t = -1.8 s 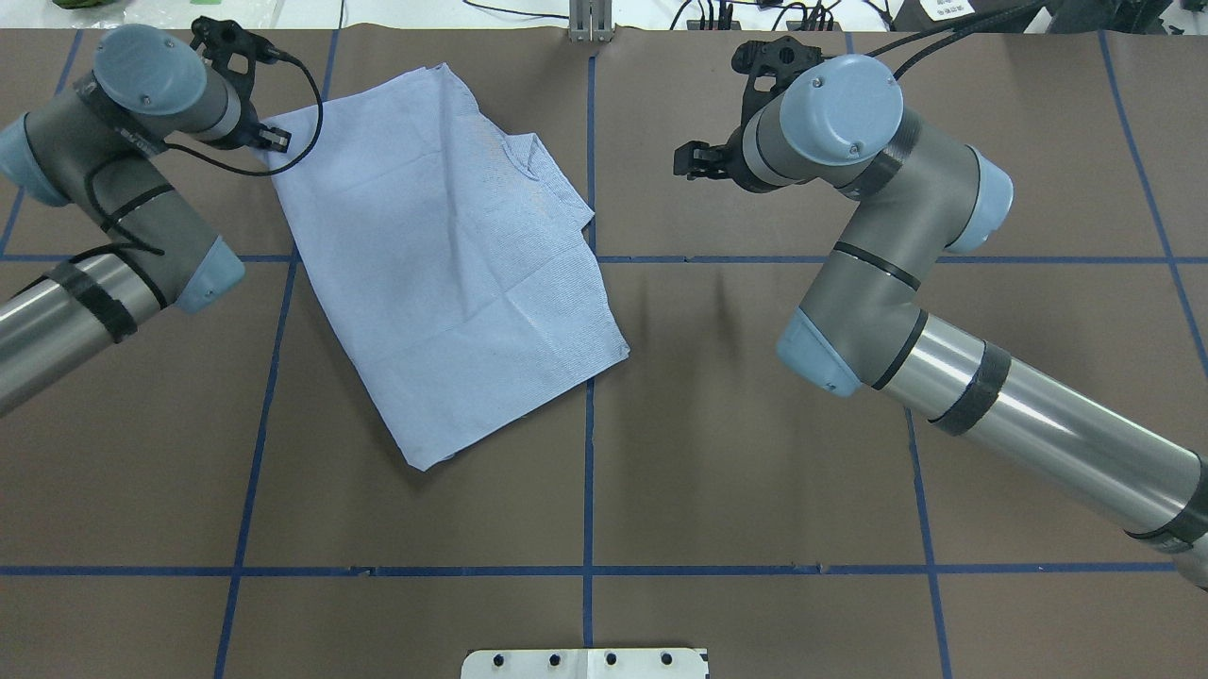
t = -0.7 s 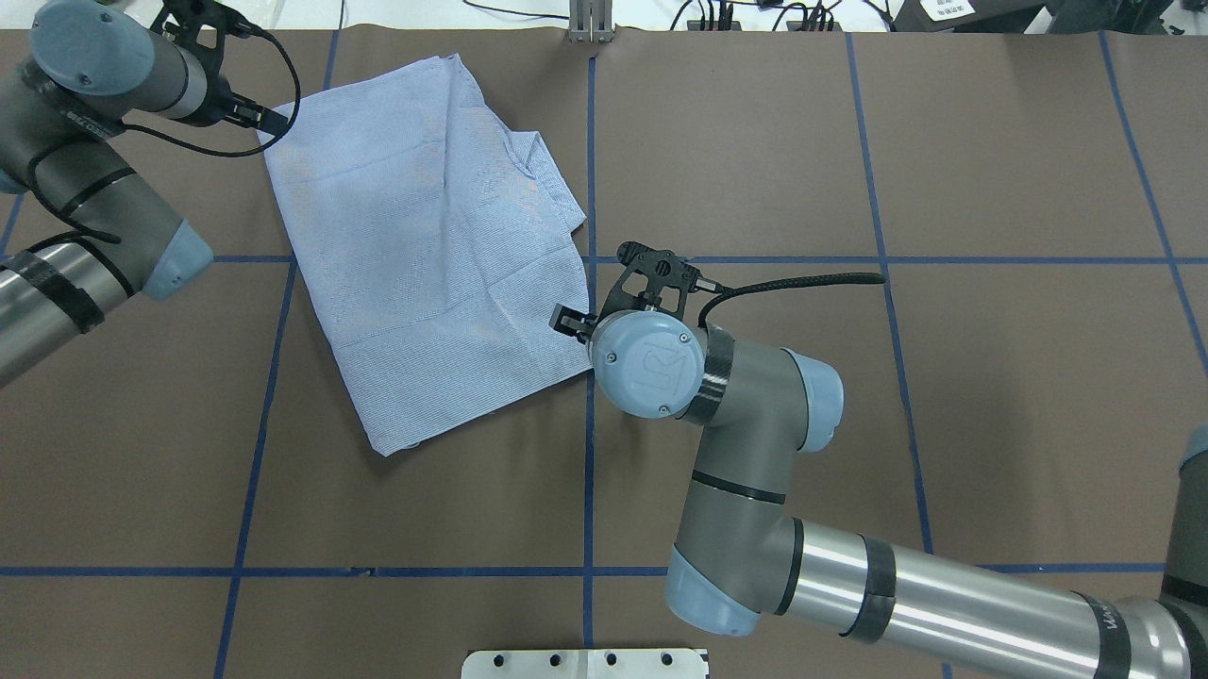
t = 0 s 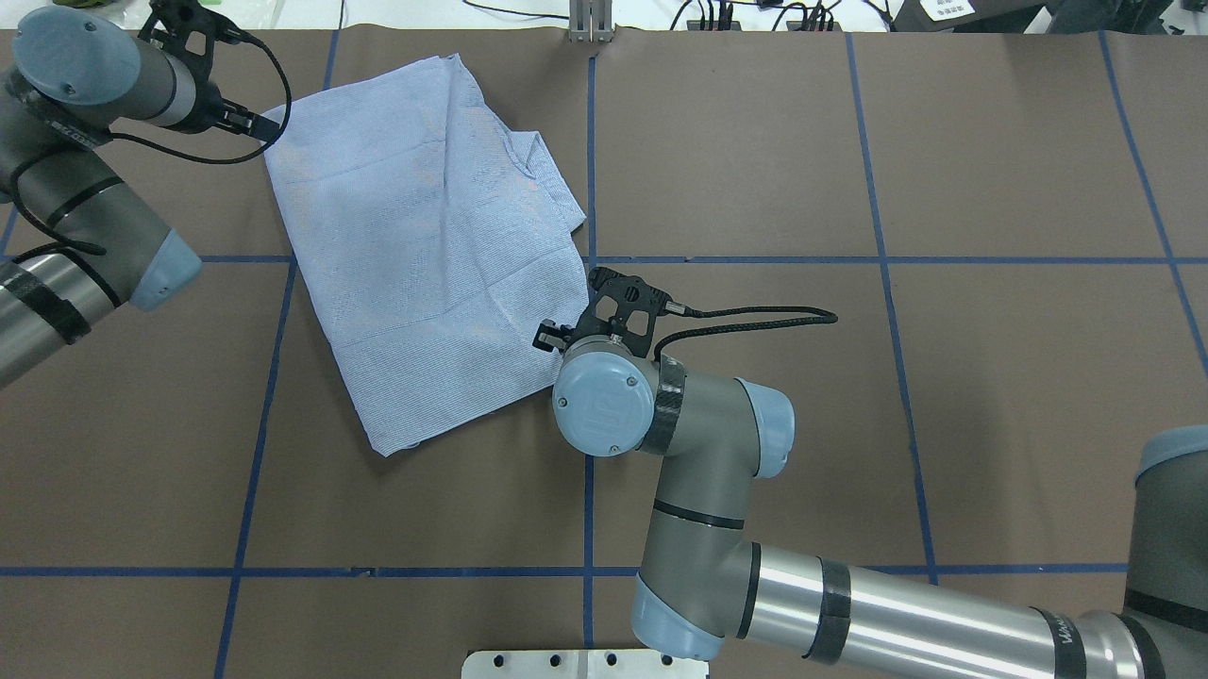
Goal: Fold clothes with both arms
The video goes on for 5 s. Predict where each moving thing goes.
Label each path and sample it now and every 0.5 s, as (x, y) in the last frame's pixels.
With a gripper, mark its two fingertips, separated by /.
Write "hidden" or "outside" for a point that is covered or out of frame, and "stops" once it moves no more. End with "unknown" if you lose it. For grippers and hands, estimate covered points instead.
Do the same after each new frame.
light blue shirt: (427, 251) (427, 251) (427, 251) (427, 251) (427, 251) (427, 251) (427, 251) (427, 251) (430, 254) (440, 263) (462, 282)
robot's left gripper: (205, 106)/(270, 132) (204, 107)/(270, 133) (205, 107)/(270, 134) (206, 108)/(271, 134) (207, 107)/(271, 134) (207, 107)/(272, 134) (207, 107)/(272, 133) (208, 107)/(273, 133) (208, 106)/(273, 132) (211, 105)/(276, 131) (250, 144)/(314, 158)
robot's right gripper: (565, 334)/(620, 356) (564, 334)/(614, 354) (561, 336)/(600, 351) (572, 346)/(579, 349) (576, 348)/(580, 349) (556, 342)/(608, 356) (555, 342)/(616, 359) (562, 345)/(605, 358) (573, 349)/(587, 353) (583, 349)/(586, 349) (628, 363)/(631, 364)

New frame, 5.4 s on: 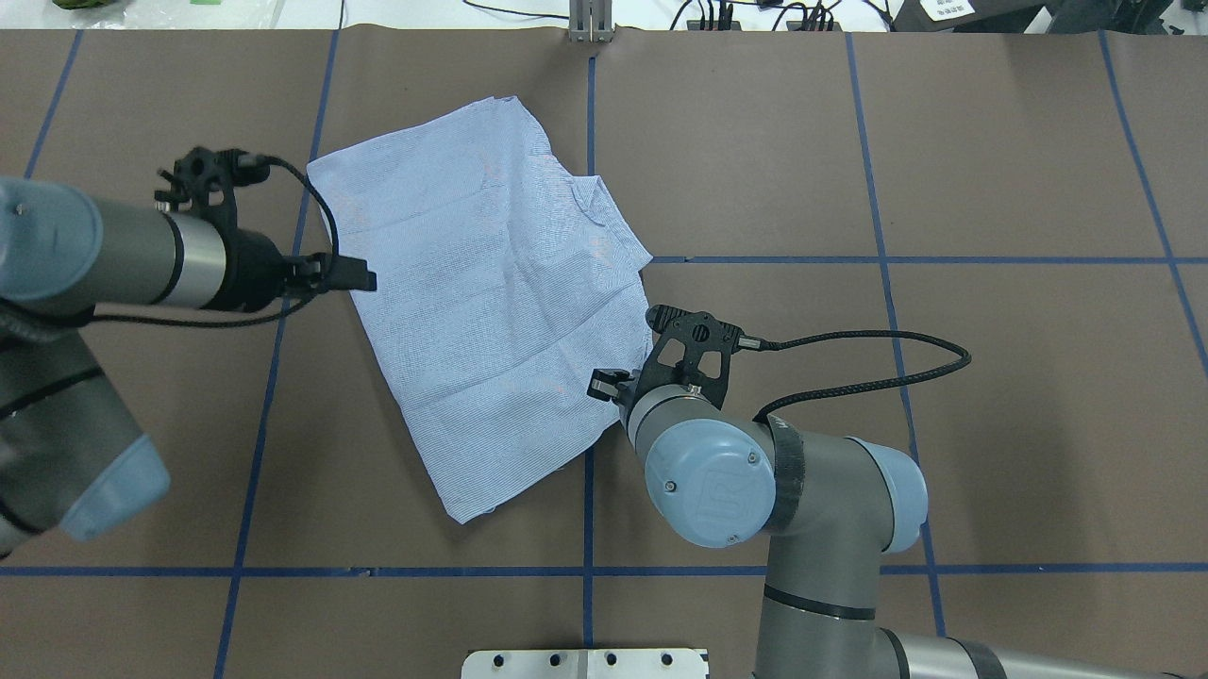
light blue shirt: (483, 300) (483, 300) (483, 300) (488, 303) (498, 309) (507, 315) (538, 372) (557, 409) (546, 388) (539, 370) (538, 358)
robot's left gripper: (312, 292)/(376, 285) (382, 469)/(439, 441) (429, 516)/(466, 493) (448, 520)/(481, 501) (460, 518)/(477, 508) (483, 513)/(483, 513) (496, 528)/(496, 527) (467, 549)/(467, 548) (457, 463)/(457, 462) (435, 338)/(435, 338) (417, 259)/(418, 259)
robot's right gripper: (635, 379)/(638, 380) (635, 381)/(638, 381) (633, 380)/(636, 381) (632, 380)/(635, 380) (632, 380)/(635, 381) (652, 382)/(655, 383) (710, 454)/(714, 454) (721, 496)/(724, 496) (662, 402)/(666, 402) (630, 300)/(633, 301) (598, 245)/(601, 246)

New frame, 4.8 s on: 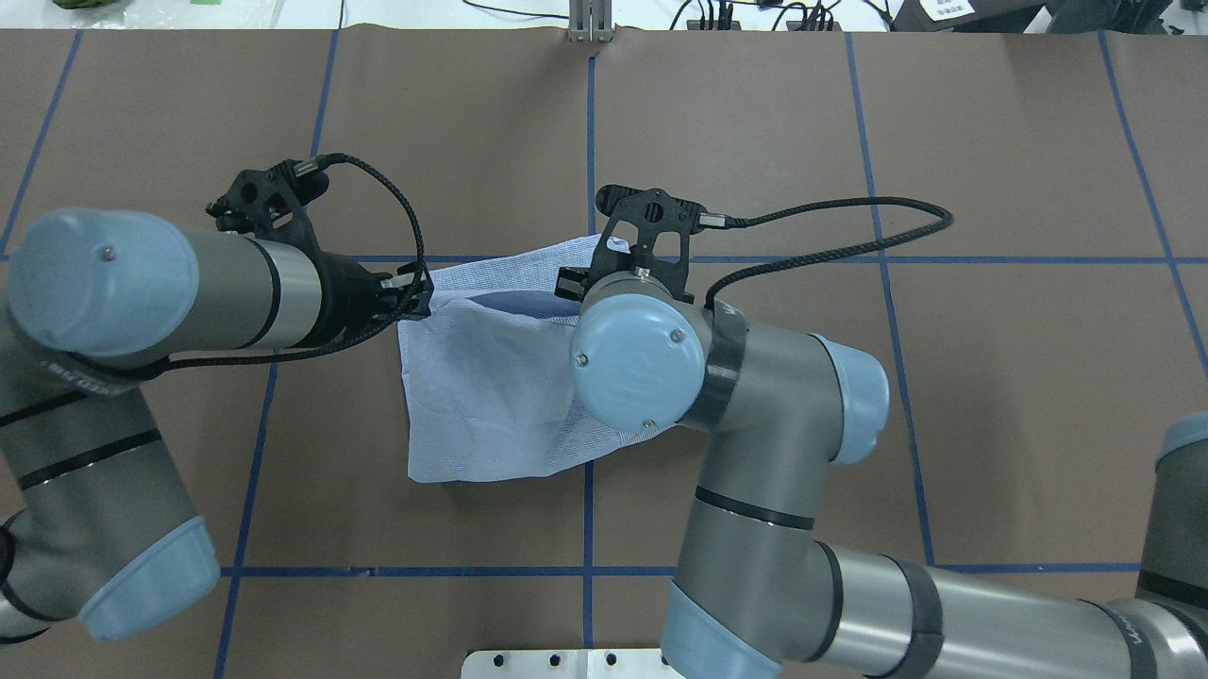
light blue shirt: (538, 362) (537, 350) (536, 339) stops
robot's left gripper: (419, 279)/(419, 278) (415, 248)/(416, 248) (410, 251)/(412, 251) (347, 232)/(406, 231) (142, 190)/(214, 215) outside outside outside outside outside outside
robot's right gripper: (607, 260)/(610, 261) (591, 231)/(593, 232) (580, 235)/(594, 236) (557, 196)/(627, 202) (755, 177)/(837, 166) (1103, 201)/(1183, 164) outside outside outside stops

